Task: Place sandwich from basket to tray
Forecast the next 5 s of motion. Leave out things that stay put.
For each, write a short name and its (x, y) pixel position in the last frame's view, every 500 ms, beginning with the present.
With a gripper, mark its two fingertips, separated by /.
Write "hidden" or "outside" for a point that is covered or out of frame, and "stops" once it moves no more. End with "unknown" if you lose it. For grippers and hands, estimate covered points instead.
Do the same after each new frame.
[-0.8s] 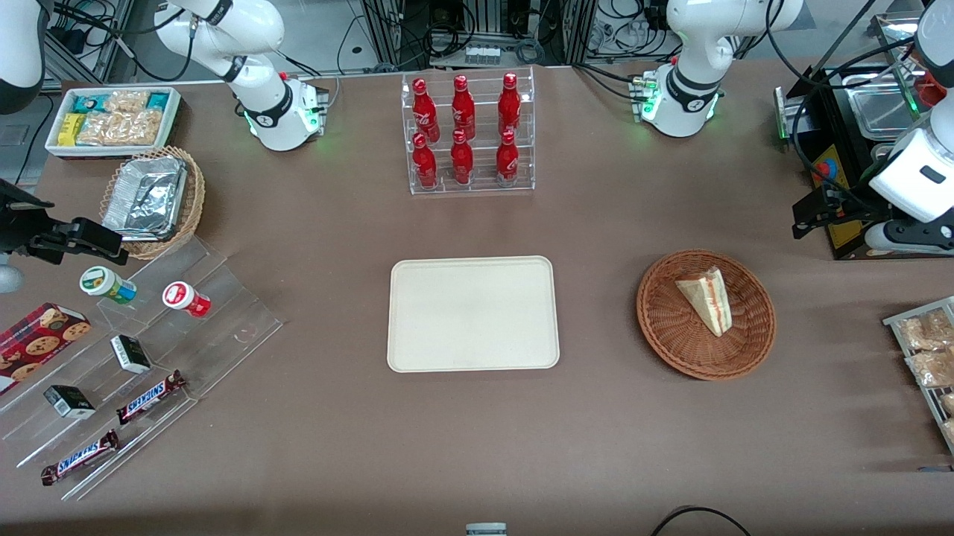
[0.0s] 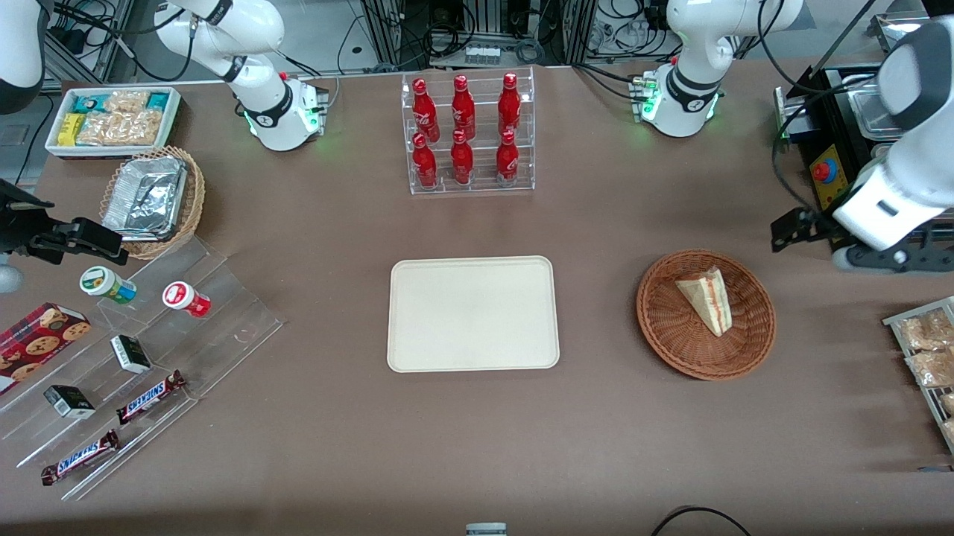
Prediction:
wrapped triangular sandwich: (707, 299) (707, 299) (707, 299) (707, 299) (707, 299) (706, 299) (683, 300) (660, 300) (623, 303) (568, 309) (514, 314)
gripper: (776, 247)/(834, 249) (743, 280)/(790, 272) (725, 289)/(763, 274) (705, 289)/(742, 273) (699, 294)/(735, 278) (694, 295)/(724, 281) (703, 293)/(714, 288) (690, 292)/(697, 290) (614, 280)/(621, 280) (552, 289)/(559, 290) (516, 300)/(523, 301)

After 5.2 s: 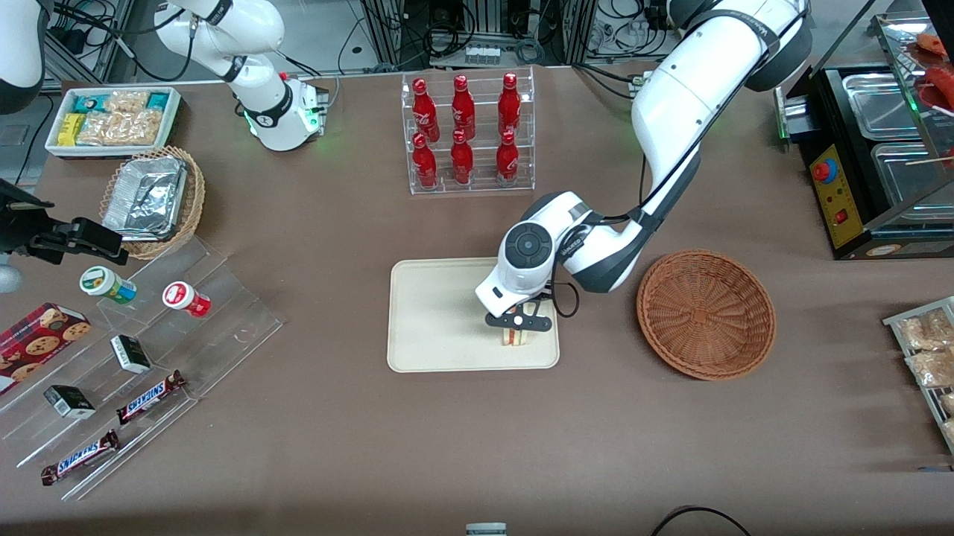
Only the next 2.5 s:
gripper: (515, 300)/(522, 300) (511, 299)/(520, 300) (498, 306)/(534, 308) (520, 333)/(563, 333) (579, 349)/(626, 346) (646, 341)/(696, 335)

